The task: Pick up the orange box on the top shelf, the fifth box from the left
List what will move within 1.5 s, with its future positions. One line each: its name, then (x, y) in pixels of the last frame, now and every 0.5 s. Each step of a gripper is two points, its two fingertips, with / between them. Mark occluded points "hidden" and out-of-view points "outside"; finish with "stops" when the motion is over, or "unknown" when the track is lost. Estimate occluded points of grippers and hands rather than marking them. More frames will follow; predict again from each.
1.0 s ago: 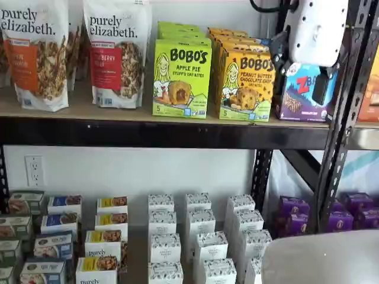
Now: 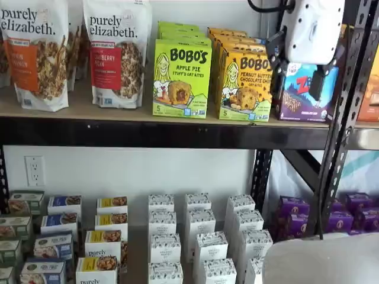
robot gripper: (273, 96)/(315, 101) (260, 84)/(298, 87) (249, 71)/(284, 75) (246, 64)/(280, 68)

